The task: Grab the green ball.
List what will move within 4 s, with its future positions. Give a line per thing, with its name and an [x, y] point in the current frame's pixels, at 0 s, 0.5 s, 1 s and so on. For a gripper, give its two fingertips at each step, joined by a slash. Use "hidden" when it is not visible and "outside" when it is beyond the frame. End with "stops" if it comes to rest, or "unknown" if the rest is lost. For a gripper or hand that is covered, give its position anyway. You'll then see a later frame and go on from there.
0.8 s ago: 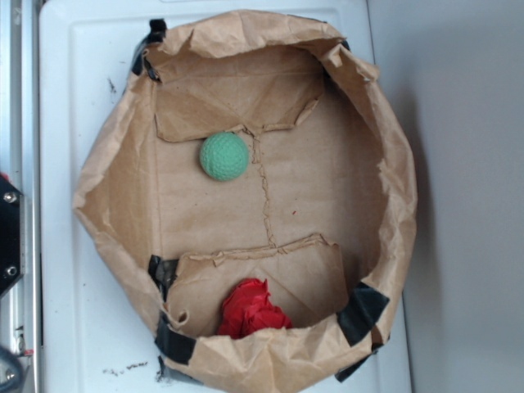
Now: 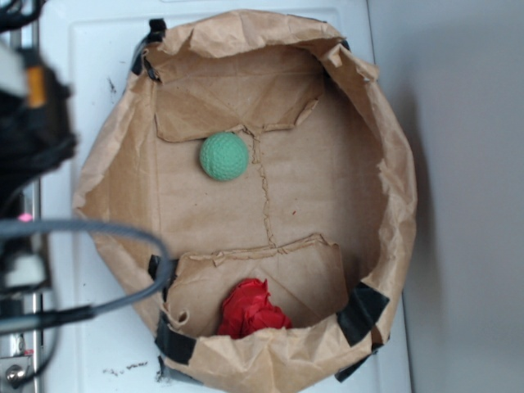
green dimpled ball: [224, 156] [224, 156] [224, 156] [224, 156] [224, 156] [224, 156] [224, 156] [229, 170] [235, 177]
black robot gripper: outside outside [169, 149]/[147, 25] [253, 163]/[164, 71] [264, 174]/[175, 98] [256, 171]/[180, 105] [249, 168]/[184, 111] [250, 188]/[197, 137] [253, 197]/[212, 155]

